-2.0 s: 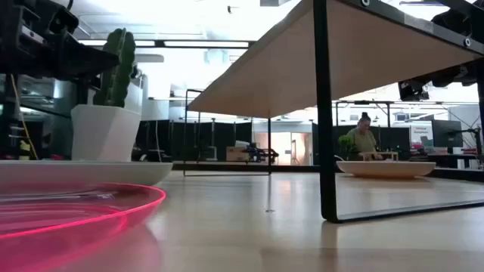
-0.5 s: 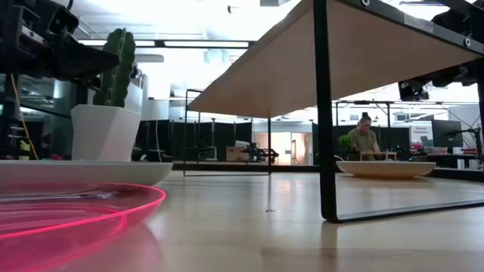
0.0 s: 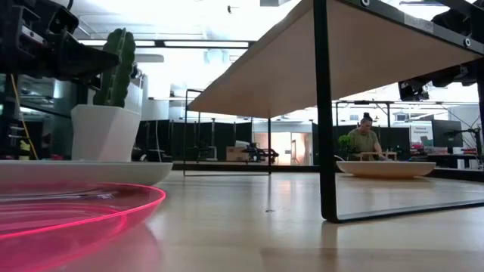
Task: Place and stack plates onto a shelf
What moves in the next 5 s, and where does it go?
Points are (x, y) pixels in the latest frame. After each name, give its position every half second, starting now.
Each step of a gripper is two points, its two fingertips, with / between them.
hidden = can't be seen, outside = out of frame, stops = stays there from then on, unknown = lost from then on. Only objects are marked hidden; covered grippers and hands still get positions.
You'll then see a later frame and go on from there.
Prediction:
beige plate: (386, 168) (386, 168) (386, 168) (386, 168) (386, 168) (386, 168) (386, 168) (386, 168) (386, 168) (380, 159) (365, 137)
right gripper: (371, 74)/(366, 77) (371, 74)/(366, 77) (371, 74)/(366, 77) (371, 74)/(366, 77) (371, 74)/(366, 77) (381, 65)/(391, 68) (391, 55)/(415, 59) (405, 96)/(440, 105) (405, 149)/(437, 156) (403, 154)/(431, 161) (396, 130)/(411, 134)

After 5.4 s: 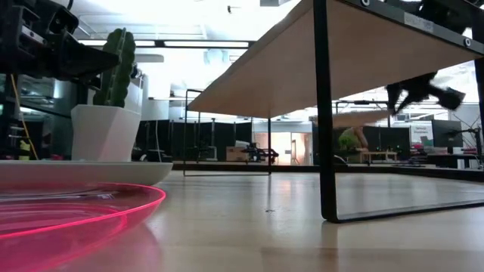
beige plate: (352, 119) (289, 26) (247, 74) (237, 76) stops
left gripper: (119, 60)/(112, 62) (119, 60)/(112, 62) (119, 60)/(112, 62) (119, 60)/(112, 62) (119, 60)/(112, 62) (119, 60)/(112, 62) (119, 60)/(112, 62) (119, 60)/(112, 62) (119, 60)/(112, 62) (124, 62)/(117, 63) (115, 26)/(109, 28)
right gripper: (391, 111)/(396, 113) (327, 29)/(331, 32) (281, 69)/(286, 73) (271, 64)/(275, 69) (270, 66)/(277, 73) (290, 54)/(305, 64) (310, 42)/(333, 54) (351, 34)/(377, 46) (362, 34)/(389, 45) stops

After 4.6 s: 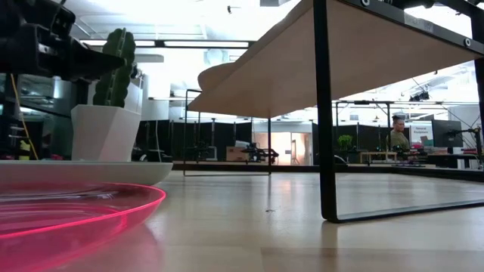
off-white plate: (60, 175) (60, 175) (60, 175) (60, 175) (62, 164) (65, 139) (68, 113) (95, 92) (158, 76) (221, 60) (251, 56)
left gripper: (126, 62)/(119, 63) (113, 17)/(107, 19) (116, 0)/(106, 2) (19, 120)/(47, 117) (9, 157)/(39, 150) (11, 133)/(33, 125) (14, 109)/(26, 100) (43, 90)/(50, 80) (114, 78)/(118, 70) (184, 65)/(187, 59) (220, 61)/(222, 56)
right gripper: (363, 34)/(389, 45) (363, 34)/(389, 45) (363, 34)/(389, 45) (363, 34)/(389, 45) (363, 34)/(389, 45) (363, 34)/(389, 45) (363, 34)/(389, 45) (361, 34)/(387, 45) (358, 34)/(382, 45) (354, 34)/(377, 45) (352, 34)/(374, 45)

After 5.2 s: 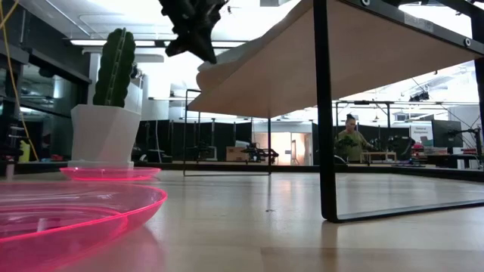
off-white plate: (244, 61) (240, 73) stops
right gripper: (352, 34)/(374, 45) (352, 34)/(374, 45) (352, 34)/(374, 45) (348, 34)/(371, 45) (333, 38)/(355, 49) (302, 51)/(321, 60) (308, 48)/(328, 57) (313, 44)/(334, 54) (318, 42)/(339, 51) outside outside

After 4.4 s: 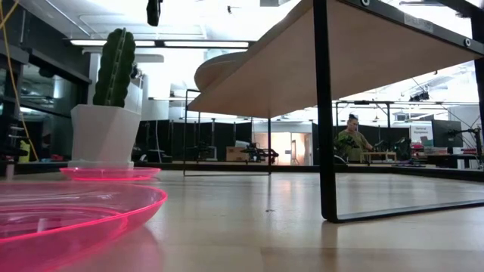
light grey plate: hidden hidden hidden hidden hidden hidden hidden hidden (248, 37) (246, 50) (240, 67)
right gripper: outside outside outside outside outside outside outside outside (289, 44)/(292, 49) (286, 51)/(289, 55) (279, 58)/(287, 66)

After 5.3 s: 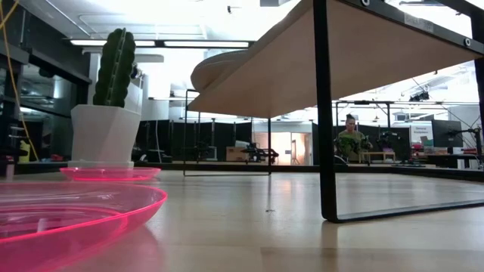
translucent pink plate: (110, 174) (110, 174) (110, 174) (110, 174) (110, 174) (110, 174) (110, 174) (104, 170) (96, 149) (148, 62) hidden
left gripper: outside outside outside outside (104, 89)/(121, 92) (82, 132)/(99, 132) (71, 172)/(87, 167) (79, 178)/(87, 173) (77, 132)/(82, 129) outside outside
right gripper: (277, 56)/(292, 70) (322, 39)/(345, 52) (362, 35)/(388, 46) (378, 34)/(405, 44) stops

